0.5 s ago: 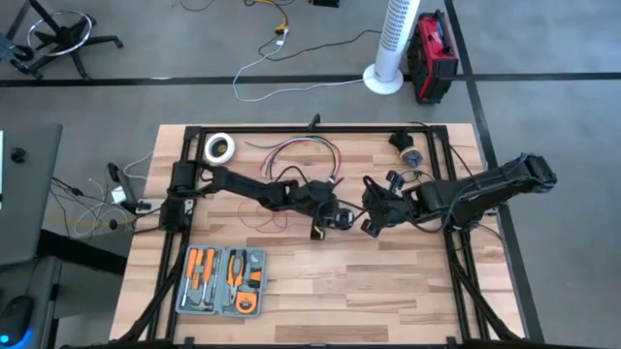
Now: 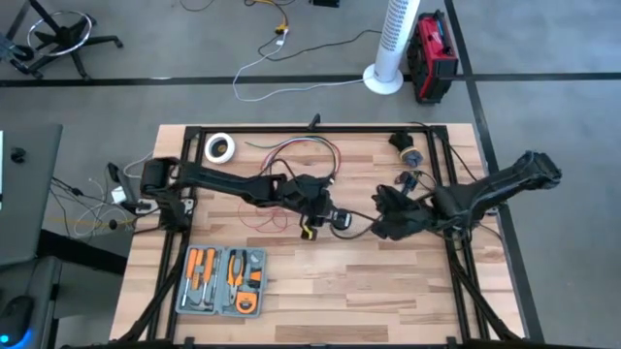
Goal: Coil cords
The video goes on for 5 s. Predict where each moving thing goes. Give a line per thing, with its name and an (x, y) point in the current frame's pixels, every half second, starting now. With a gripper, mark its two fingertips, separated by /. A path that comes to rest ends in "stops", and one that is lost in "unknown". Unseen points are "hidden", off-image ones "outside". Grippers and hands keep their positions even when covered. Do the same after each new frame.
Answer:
left gripper: (339, 224)/(343, 211) (319, 212)/(322, 200) (300, 201)/(301, 189) (280, 189)/(279, 177) (266, 186)/(265, 175) (251, 189)/(250, 178) (250, 188)/(248, 178) (248, 188)/(247, 178) (245, 190)/(244, 180) stops
right gripper: (372, 198)/(373, 196) (378, 197)/(379, 195) (385, 197)/(386, 195) (392, 197)/(392, 195) (376, 190)/(376, 188) (376, 185)/(376, 183) (381, 185)/(381, 183) (386, 185)/(386, 183) (390, 185)/(390, 184) stops

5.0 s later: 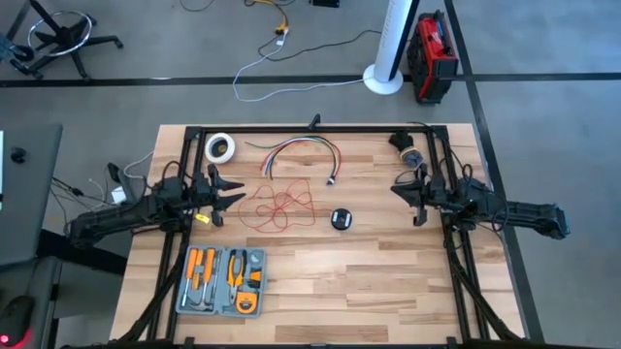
right gripper: (390, 188)/(390, 186) (389, 194)/(389, 192) (388, 200)/(388, 198) stops

